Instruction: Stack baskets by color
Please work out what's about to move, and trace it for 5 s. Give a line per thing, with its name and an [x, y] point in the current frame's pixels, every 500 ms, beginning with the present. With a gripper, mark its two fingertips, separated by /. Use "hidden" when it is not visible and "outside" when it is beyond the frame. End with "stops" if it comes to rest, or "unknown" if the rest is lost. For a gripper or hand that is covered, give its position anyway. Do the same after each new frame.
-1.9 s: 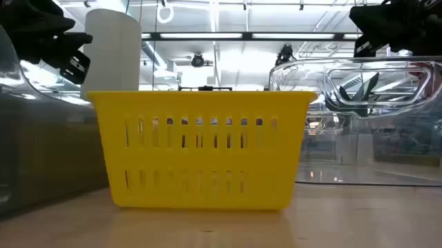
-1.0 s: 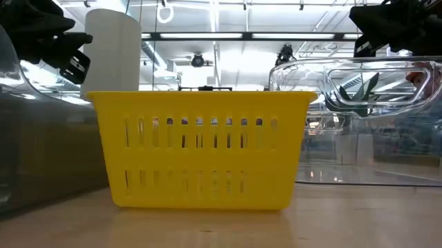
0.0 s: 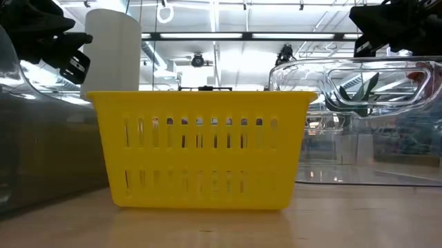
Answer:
robot's left gripper: [91, 27]/[79, 14] [91, 27]/[79, 14] [92, 2]/outside [89, 33]/[78, 19] [87, 56]/[77, 45] [78, 67]/[67, 55] [59, 55]/[45, 40] [44, 5]/outside outside outside outside

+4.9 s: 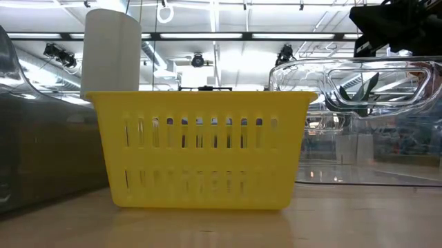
gray translucent bin: [38, 134] [36, 135] [35, 139] [35, 139] [35, 139] [36, 138] [52, 107] [71, 68] [108, 38] [164, 39] [197, 66]
robot's left gripper: outside outside outside outside outside outside outside outside outside [153, 0]/[153, 0] [191, 52]/[191, 52]

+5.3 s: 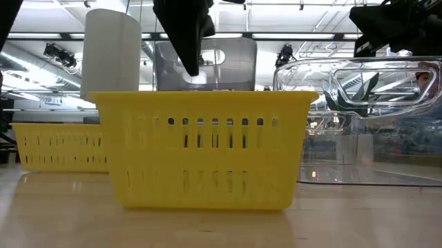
robot's left gripper: [195, 65]/[195, 65] [197, 65]/[195, 62] [201, 64]/[198, 58] [198, 56]/[198, 56] [199, 58]/[195, 51] [176, 36]/[169, 30] [131, 45]/[125, 41] [108, 62]/[102, 59] [101, 73]/[97, 71] [125, 78]/[123, 76] [132, 100]/[129, 100]

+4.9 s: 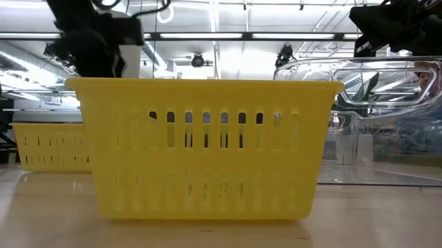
yellow slotted basket: [70, 147] [70, 147] [69, 147] [65, 147] [62, 147] stops
gray translucent bin: hidden hidden hidden [114, 135] [115, 116] [122, 86] [129, 55] [142, 34] [173, 29] [185, 34] [191, 50]
robot's left gripper: [128, 96]/[125, 96] [131, 115]/[128, 115] [125, 118]/[124, 117] [123, 114]/[123, 114] [125, 94]/[125, 94] [129, 61]/[129, 61] [135, 19]/[135, 19] outside outside outside [199, 7]/[199, 7]

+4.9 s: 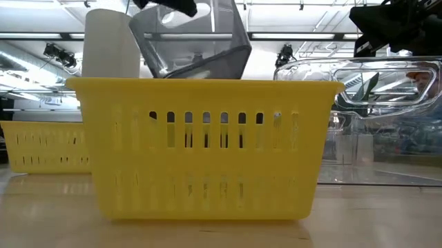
yellow slotted basket: [61, 147] [58, 147] [58, 147] [58, 147] [58, 147] [58, 147] [58, 147] [58, 147] [59, 145] [54, 135] [48, 125]
gray translucent bin: [191, 45] [192, 68] [195, 91] [198, 105] stops
robot's left gripper: [198, 2]/[198, 2] [197, 30]/[197, 28] [188, 24]/[185, 10] [120, 41]/[110, 33] [62, 74]/[49, 70] [47, 103]/[29, 102] [71, 105]/[60, 105] [79, 111]/[71, 112] [78, 129]/[69, 132] [73, 139]/[67, 142] [54, 136]/[54, 136]

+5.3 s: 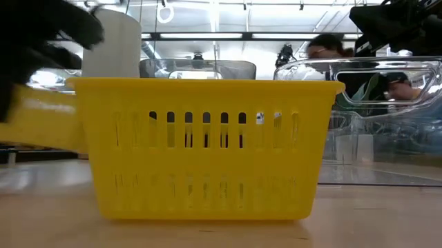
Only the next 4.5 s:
yellow slotted basket: [205, 147] [205, 147] [205, 147] [205, 147] [205, 147] [201, 147] [196, 146] [193, 146] stops
yellow slotted basket: [45, 118] [19, 31] [122, 3] [169, 6] [196, 23] [207, 31] [214, 35] [218, 38] [218, 38] [206, 45]
robot's left gripper: [5, 102]/[4, 102] outside outside outside outside [132, 44]/[118, 44] outside outside outside outside

